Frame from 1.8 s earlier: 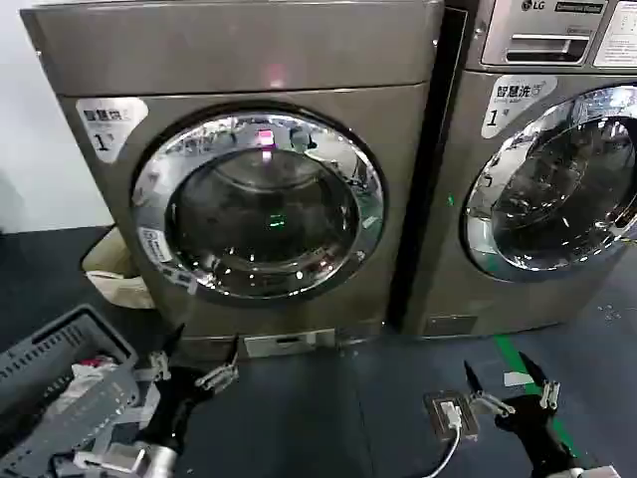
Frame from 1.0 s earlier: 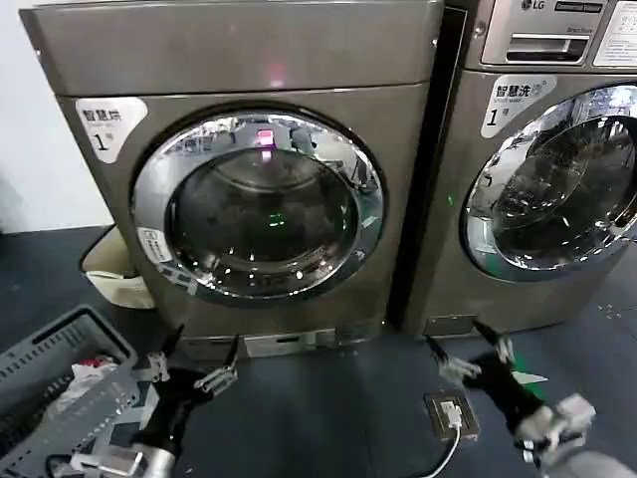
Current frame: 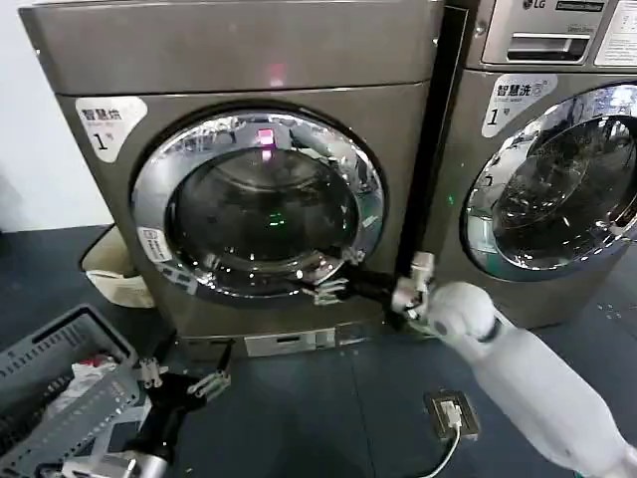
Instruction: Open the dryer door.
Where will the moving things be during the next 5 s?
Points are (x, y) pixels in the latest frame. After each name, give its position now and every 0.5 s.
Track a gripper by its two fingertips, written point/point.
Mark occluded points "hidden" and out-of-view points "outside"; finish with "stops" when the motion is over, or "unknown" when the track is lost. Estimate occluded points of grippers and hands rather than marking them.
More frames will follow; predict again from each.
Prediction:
round chrome-rimmed glass dryer door: (259, 207) (259, 207) (259, 207) (259, 207) (259, 207) (259, 207) (253, 210) (250, 225) (251, 246) (271, 268) (284, 282)
left gripper: (176, 330)/(232, 340) (175, 330)/(231, 340) (172, 331)/(228, 341) (170, 333)/(225, 342) (161, 341)/(218, 351) (140, 352)/(200, 362) (101, 349)/(164, 356) (67, 333)/(130, 340) (43, 313)/(100, 324) (99, 307)/(152, 331) (172, 310)/(209, 360)
right gripper: (283, 281)/(317, 249) (223, 283)/(255, 244) (189, 279)/(220, 240) (154, 276)/(184, 236) (142, 274)/(173, 234) (129, 275)/(168, 236) (120, 288)/(157, 244) (127, 329)/(155, 273) (139, 384)/(160, 313) (194, 440)/(204, 364) (299, 413)/(309, 348)

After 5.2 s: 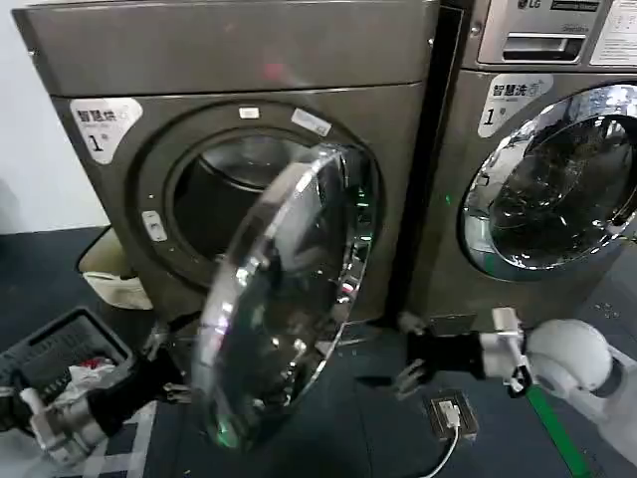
round chrome-rimmed glass dryer door: (286, 285) (349, 303) (412, 307) (464, 307) (498, 294) (507, 271) (506, 244) (505, 234) (500, 225) (501, 226) (506, 239)
left gripper: (201, 312)/(227, 376) (258, 314)/(290, 371) (323, 314)/(351, 376) (392, 309)/(423, 373) (452, 293)/(485, 352) (485, 262)/(515, 317) (467, 243)/(499, 287) (454, 240)/(486, 280) (444, 238)/(473, 276) (445, 237)/(476, 275) (457, 238)/(492, 279)
right gripper: (352, 379)/(364, 322) (454, 361)/(475, 322) (619, 402)/(635, 366) outside outside outside outside outside outside outside outside

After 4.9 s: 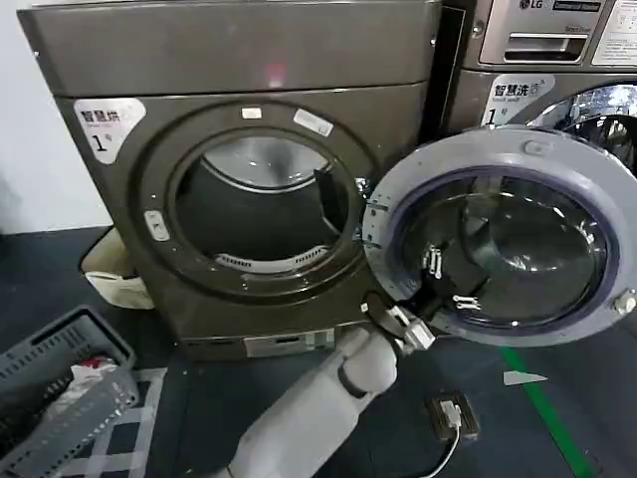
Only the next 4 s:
round chrome-rimmed glass dryer door: (506, 236) (509, 250) stops
left gripper: (456, 237)/(491, 277) (464, 244)/(496, 288) (386, 262)/(417, 305) (307, 280)/(338, 323) (229, 299)/(259, 341) (169, 319)/(188, 351) (109, 340)/(118, 360) (75, 367)/(83, 383) (66, 381)/(73, 395)

